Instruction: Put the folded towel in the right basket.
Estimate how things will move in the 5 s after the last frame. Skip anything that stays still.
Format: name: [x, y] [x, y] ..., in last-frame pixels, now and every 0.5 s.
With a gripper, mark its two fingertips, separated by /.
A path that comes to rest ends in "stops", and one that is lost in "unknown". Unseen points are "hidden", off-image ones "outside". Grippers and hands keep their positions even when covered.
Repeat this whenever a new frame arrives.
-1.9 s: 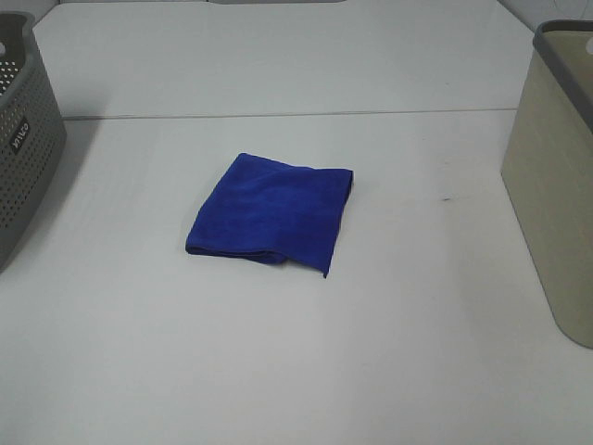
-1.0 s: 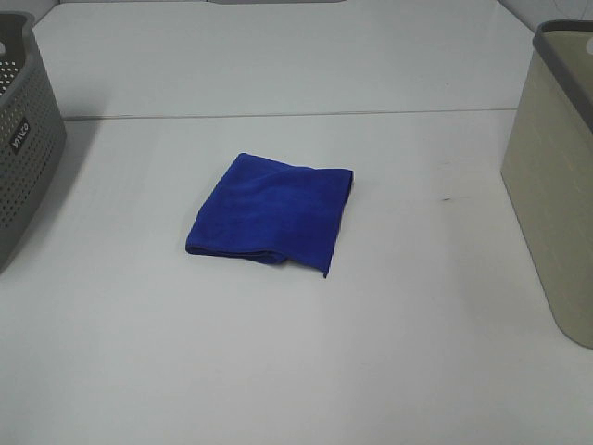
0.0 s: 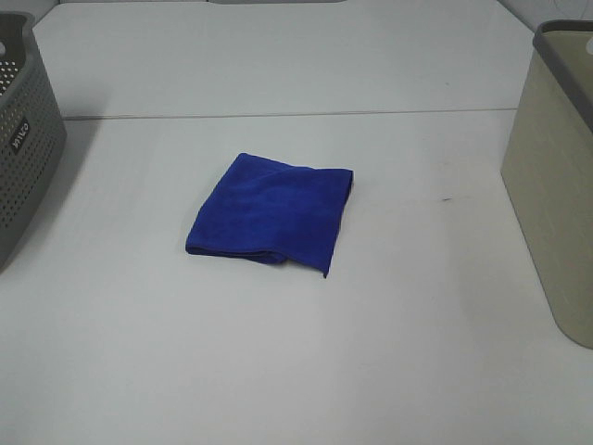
black robot gripper: outside outside outside outside outside outside outside [412, 0]/[439, 44] [354, 89]/[392, 130] [304, 167]/[348, 203] [304, 205]/[348, 237]

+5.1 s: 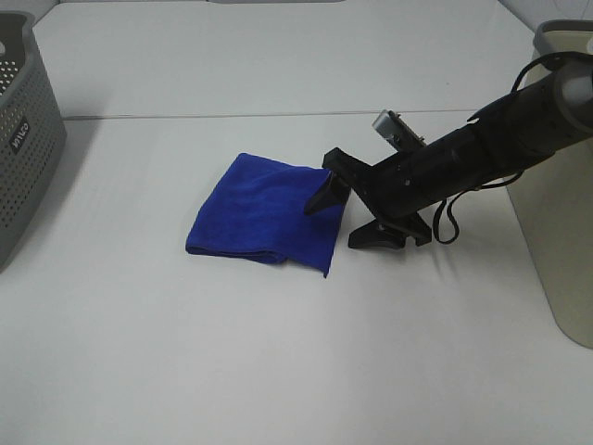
folded blue towel: [271, 211] [271, 211] [271, 211] [229, 208] [222, 206] [218, 203] [223, 199] [247, 121] [375, 35] hidden hidden
black robot gripper: [306, 210]/[349, 241] [312, 203]/[355, 236] [291, 202]/[332, 236] [213, 203]/[254, 244] [210, 211]/[238, 239] [214, 219]/[227, 233] [210, 170]/[215, 176] [214, 52]/[219, 56] outside outside outside

